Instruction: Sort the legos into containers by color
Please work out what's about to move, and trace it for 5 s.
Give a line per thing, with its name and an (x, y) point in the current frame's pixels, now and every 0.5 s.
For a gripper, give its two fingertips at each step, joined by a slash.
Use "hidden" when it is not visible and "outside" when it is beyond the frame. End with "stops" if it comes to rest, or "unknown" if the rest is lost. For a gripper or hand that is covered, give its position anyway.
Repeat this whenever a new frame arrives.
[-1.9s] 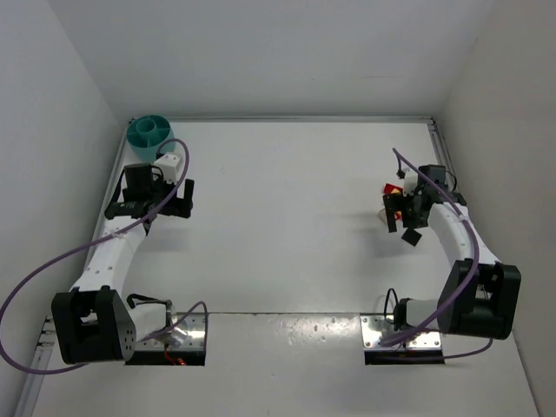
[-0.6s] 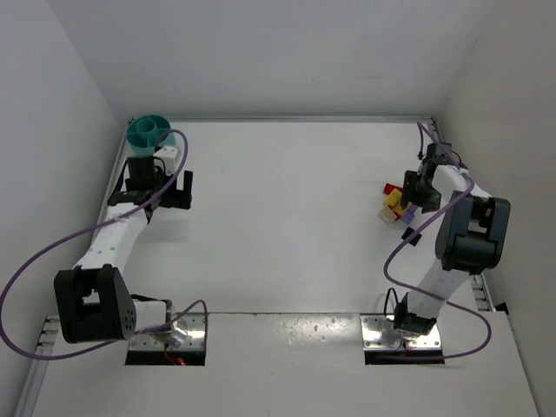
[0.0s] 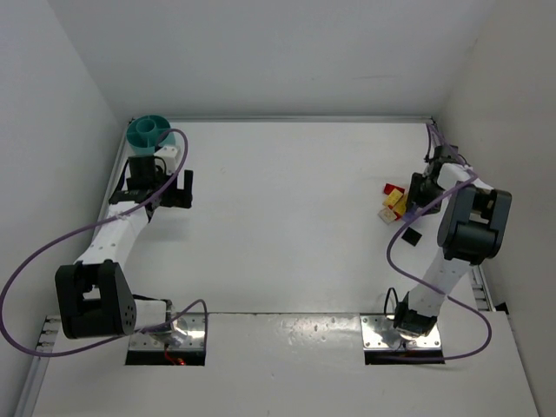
purple lego brick: (413, 208) (411, 208) (399, 194) (387, 180) (301, 200) (266, 211) (257, 214) (253, 218) (236, 200) (167, 134) (150, 130)
robot's left gripper: (162, 192)/(191, 196) (163, 193)/(191, 198) (163, 194)/(191, 198) (183, 190)/(207, 200) (226, 185)/(232, 197) (249, 201)/(247, 212) (257, 208)/(256, 217) (257, 210)/(257, 213) (240, 196)/(241, 198) (161, 115)/(167, 117) (146, 126)/(151, 128)
robot's right gripper: (409, 211)/(421, 214) (406, 209)/(419, 213) (410, 209)/(415, 211) (386, 185)/(391, 185) (303, 206)/(303, 204) (269, 216)/(269, 214) (259, 221)/(259, 218) (259, 222)/(259, 219) (270, 221)/(275, 205) (299, 218)/(314, 202) (304, 211)/(320, 195)

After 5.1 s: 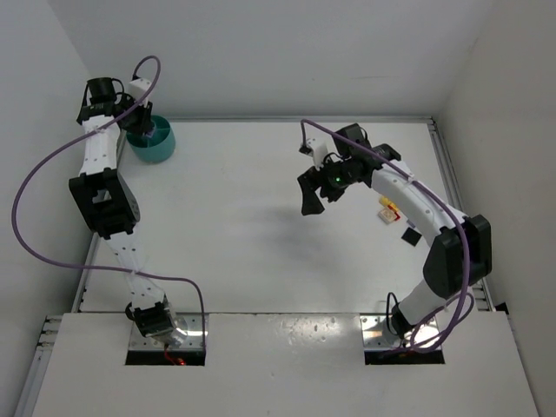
purple lego brick: (414, 221) (414, 221) (414, 221) (414, 221) (414, 221) (414, 221) (414, 221) (414, 221) (414, 221) (402, 210) (335, 188)
robot's left gripper: (144, 125)/(150, 128) (147, 128)/(152, 131) (158, 130)/(163, 133) (149, 126)/(162, 133) (153, 123)/(167, 130) (207, 146)/(224, 160) (221, 163)/(236, 176) (222, 164)/(238, 176) (223, 164)/(239, 176) (227, 167)/(242, 178) (232, 189)/(239, 187)
robot's right gripper: (304, 211)/(320, 196) (304, 211)/(321, 197) (304, 210)/(321, 195) (303, 210)/(319, 196) (320, 208)/(339, 195) (386, 223)/(410, 214) (407, 232)/(429, 224) (410, 223)/(426, 217) (409, 223)/(419, 220) (406, 220)/(413, 218) (339, 190)/(343, 186)

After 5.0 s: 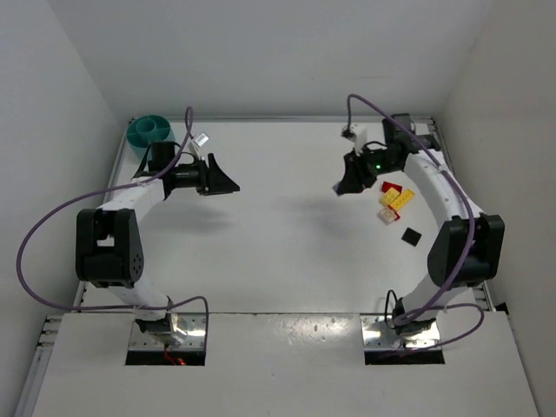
purple lego brick: (339, 188) (286, 192) (259, 196) (230, 183) (199, 155) (169, 127) hidden hidden hidden hidden hidden
robot's left gripper: (232, 189)/(239, 187) (244, 190)/(249, 184) (249, 193)/(254, 187) (252, 194)/(254, 191) (223, 169)/(226, 168) (167, 117)/(172, 119) (161, 131)/(167, 134) (154, 127)/(160, 131) (151, 131)/(159, 135) (138, 112)/(160, 121) (182, 125)/(202, 138)
robot's right gripper: (339, 190)/(342, 186) (269, 197)/(272, 192) (253, 198)/(256, 192) (251, 200)/(254, 194) (271, 206)/(281, 191) (296, 203)/(308, 190) (295, 203)/(307, 190) (293, 206)/(305, 193) (293, 207)/(304, 195) (296, 207)/(308, 194) (339, 200)/(347, 194)

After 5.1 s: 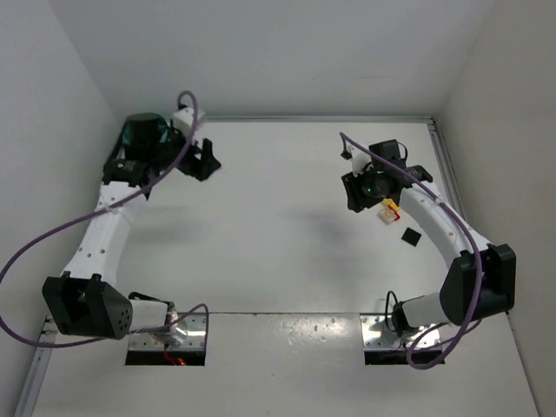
long yellow lego plate: (402, 200) (402, 200) (402, 200) (402, 200) (402, 200) (396, 201) (384, 202) (363, 191) (321, 184) (288, 197) (280, 200)
short yellow lego brick: (389, 197) (389, 197) (389, 197) (389, 197) (388, 197) (383, 197) (378, 196) (377, 196) (377, 196) (377, 196) hidden
tan lego brick: (387, 215) (387, 215) (387, 215) (387, 215) (387, 215) (385, 216) (382, 219) (381, 225) stops
tiny red lego brick: (397, 216) (397, 216) (397, 216) (397, 216) (397, 216) (396, 216) (394, 220) (393, 227) stops
tiny red lego brick: (391, 208) (391, 208) (391, 208) (391, 208) (390, 208) (383, 208) (369, 208) stops
robot's left gripper: (202, 151)/(221, 165) (231, 183)/(249, 199) (235, 185)/(253, 202) (237, 185)/(255, 202) (239, 187)/(256, 204) (240, 188)/(256, 204) (240, 188)/(257, 204) (241, 184)/(257, 199) (254, 187)/(264, 189) (256, 183)/(265, 183) (263, 189)/(269, 189)
robot's right gripper: (350, 205)/(360, 200) (401, 201)/(416, 200) (416, 201)/(431, 191) (414, 209)/(425, 189) (410, 208)/(417, 187) (400, 209)/(404, 190) (399, 224)/(400, 217) (383, 200)/(385, 193) (331, 197)/(333, 189) (302, 210)/(303, 202) (294, 213)/(295, 205)

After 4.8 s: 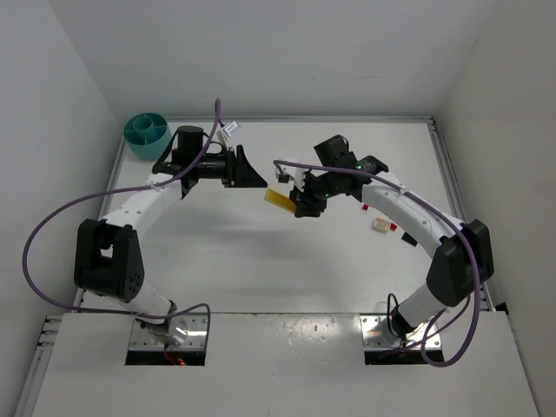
long yellow lego plate: (281, 201) (279, 198) (273, 202) (219, 153) (156, 121) (129, 118) (129, 119) (130, 119) (135, 120) (140, 123) (142, 124)
robot's left gripper: (259, 184)/(266, 184) (266, 194)/(270, 194) (265, 194)/(267, 194) (217, 161)/(219, 161) (135, 111)/(139, 111) (118, 112)/(122, 112) (119, 114)/(123, 114) (120, 114)/(124, 114) (126, 112)/(130, 112) (125, 116)/(139, 116) (121, 92)/(139, 92)
robot's right gripper: (296, 213)/(297, 205) (293, 211)/(295, 203) (289, 213)/(291, 205) (300, 225)/(306, 203) (304, 229)/(310, 208) (303, 230)/(309, 208) (302, 231)/(309, 210) (302, 232)/(309, 211) (302, 231)/(309, 211) (302, 232)/(309, 212) (315, 220)/(325, 205)

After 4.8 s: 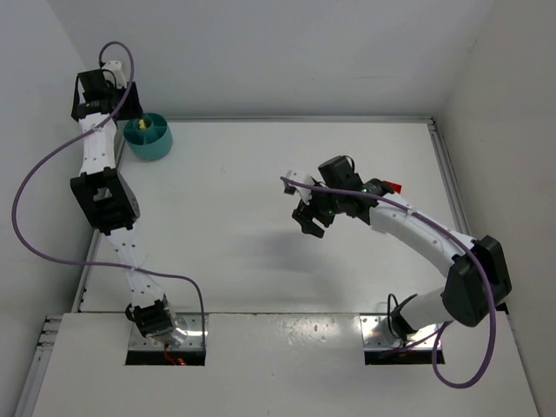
short yellow lego brick: hidden hidden (377, 196) (377, 196) (377, 196) (376, 197) (363, 199) (308, 202) (266, 204) stops
robot's left gripper: (124, 110)/(141, 110) (162, 100)/(181, 106) (207, 145)/(225, 157) (224, 155)/(240, 167) (231, 158)/(247, 169) (228, 163)/(245, 174) (236, 177)/(254, 184) (246, 182)/(257, 183) (252, 189)/(258, 188) (258, 192)/(263, 192) (261, 195)/(265, 195)
robot's right gripper: (304, 229)/(312, 210) (341, 209)/(354, 197) (371, 200)/(381, 188) (377, 205)/(382, 193) (373, 205)/(377, 192) (375, 206)/(377, 200) (356, 197)/(359, 191) (282, 203)/(283, 196) (267, 207)/(269, 200) (263, 206)/(265, 199) (263, 204)/(265, 197)

